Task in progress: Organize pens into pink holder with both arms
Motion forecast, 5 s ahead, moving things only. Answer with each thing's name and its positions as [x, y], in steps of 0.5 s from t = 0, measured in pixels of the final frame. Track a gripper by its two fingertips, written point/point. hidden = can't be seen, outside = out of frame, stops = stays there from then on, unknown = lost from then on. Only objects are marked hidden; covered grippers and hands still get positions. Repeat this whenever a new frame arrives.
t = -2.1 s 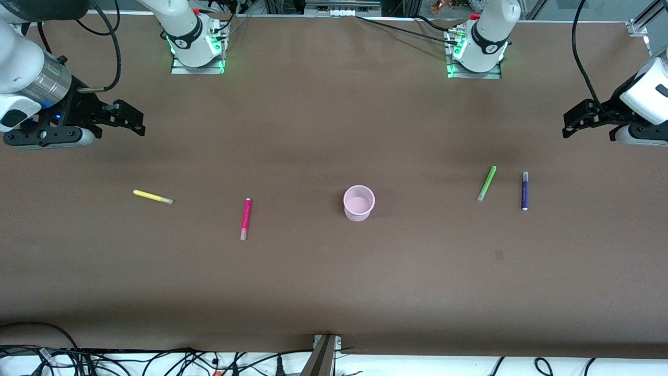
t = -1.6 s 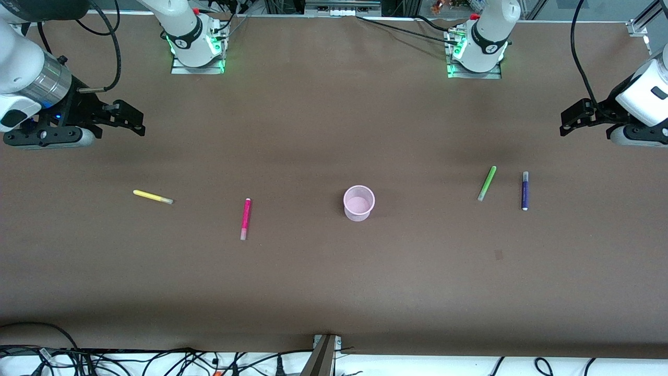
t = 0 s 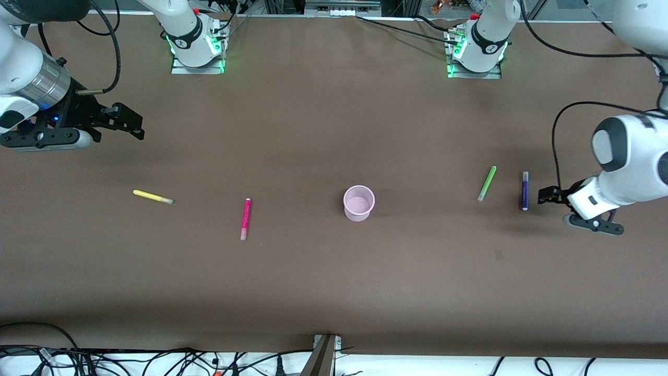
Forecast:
pink pen: [245, 218] [245, 218] [245, 218] [245, 218] [245, 218] [245, 218] [245, 218] [241, 219] [240, 219] [236, 217] [236, 208]
purple pen: [525, 190] [525, 190] [525, 190] [527, 193] [523, 195] [496, 191] [467, 188] [404, 196] [360, 191] [353, 197] [356, 201]
robot's left gripper: [540, 200]/[571, 207] [516, 199]/[543, 206] [518, 199]/[530, 203] [521, 201]/[526, 202] [525, 207]/[530, 209] [525, 193]/[530, 196] [458, 192]/[461, 196] [390, 195]/[392, 201] [341, 190]/[342, 197] [342, 195]/[342, 200] [345, 189]/[344, 206]
robot's right gripper: [102, 139]/[141, 137] [113, 157]/[150, 156] [159, 176]/[192, 174] [214, 194]/[243, 195] [230, 200]/[254, 203] [234, 200]/[254, 203] [238, 202]/[251, 204] [242, 203]/[247, 203] [242, 200]/[247, 201] [240, 195]/[244, 196] [241, 184]/[245, 186]

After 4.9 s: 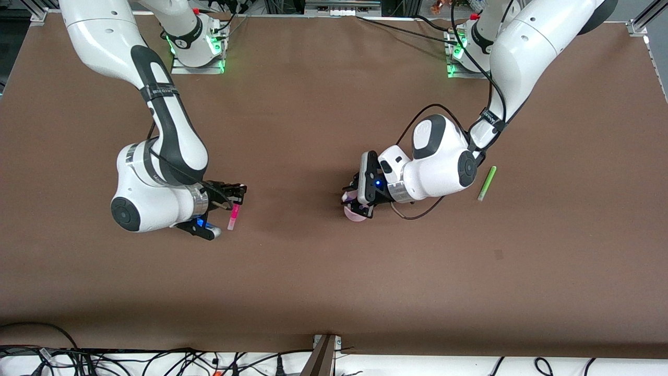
pink pen: [235, 210] [244, 199] [279, 189] [327, 191] [361, 194] [369, 195] [368, 197] [366, 198] stops
robot's left gripper: [344, 191]/[343, 204] [352, 172]/[353, 204] [396, 157]/[405, 189] [462, 150]/[488, 174] [517, 150]/[558, 165] [572, 147]/[618, 153] [573, 139]/[619, 144] stops
robot's right gripper: [240, 187]/[244, 189] [252, 175]/[256, 178] [289, 169]/[292, 173] [342, 175]/[344, 180] [380, 184]/[381, 189] [387, 190]/[387, 196] [387, 191]/[387, 197] [383, 193]/[383, 198] [382, 193]/[382, 199] [379, 187]/[380, 207] [358, 183]/[368, 209]

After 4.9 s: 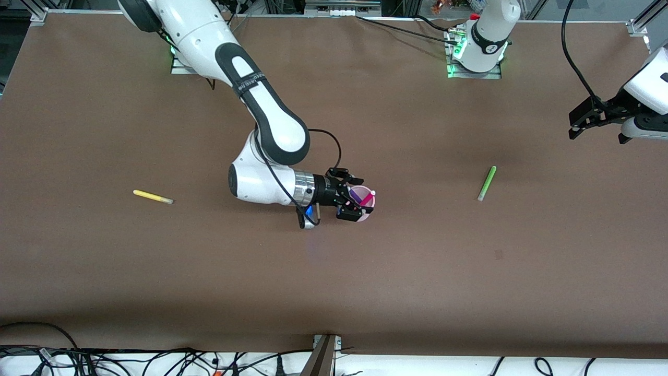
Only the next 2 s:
robot's right gripper: [363, 184]/[371, 210] [310, 184]/[327, 205] [206, 174]/[231, 184] [132, 137]/[168, 138] [119, 135]/[159, 131]

